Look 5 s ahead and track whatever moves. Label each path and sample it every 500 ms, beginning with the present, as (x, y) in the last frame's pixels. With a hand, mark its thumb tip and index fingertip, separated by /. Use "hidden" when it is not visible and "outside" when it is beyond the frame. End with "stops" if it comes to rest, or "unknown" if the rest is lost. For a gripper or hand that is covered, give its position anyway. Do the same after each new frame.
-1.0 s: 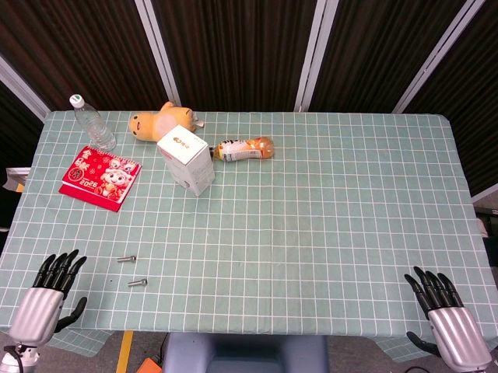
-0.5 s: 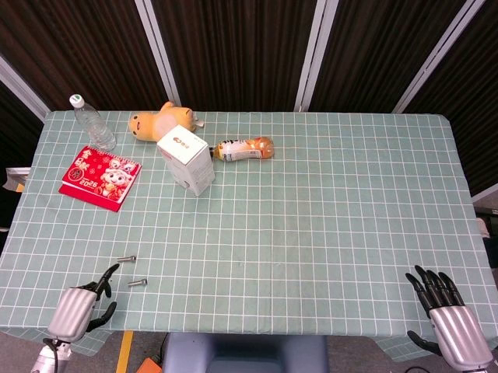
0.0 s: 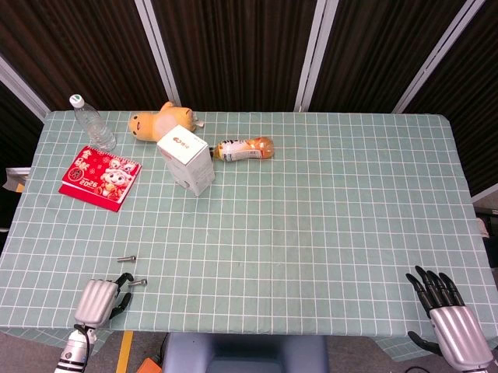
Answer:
silver metal bolt: (138, 283) (138, 283) (138, 282) (139, 282) (140, 280) (146, 279) stops
left robot hand: (129, 294)/(132, 280) (128, 291)/(130, 281) (129, 288)/(130, 280) (131, 286)/(131, 280) (132, 285)/(132, 279) (140, 283)/(140, 278) (143, 282)/(146, 267) (125, 275)/(128, 259) (123, 267)/(125, 254) (121, 265)/(122, 257) (123, 263)/(122, 258)

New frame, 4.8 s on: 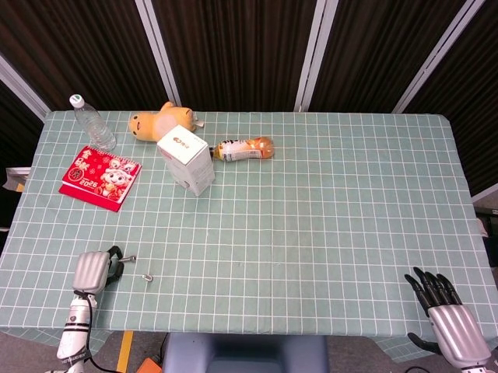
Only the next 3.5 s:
left robot hand: (121, 263)/(121, 258) (125, 263)/(124, 258) (128, 263)/(127, 258) (125, 265)/(125, 259) (124, 266)/(126, 259) (124, 268)/(130, 253) (118, 271)/(124, 247) (90, 295)/(90, 256)

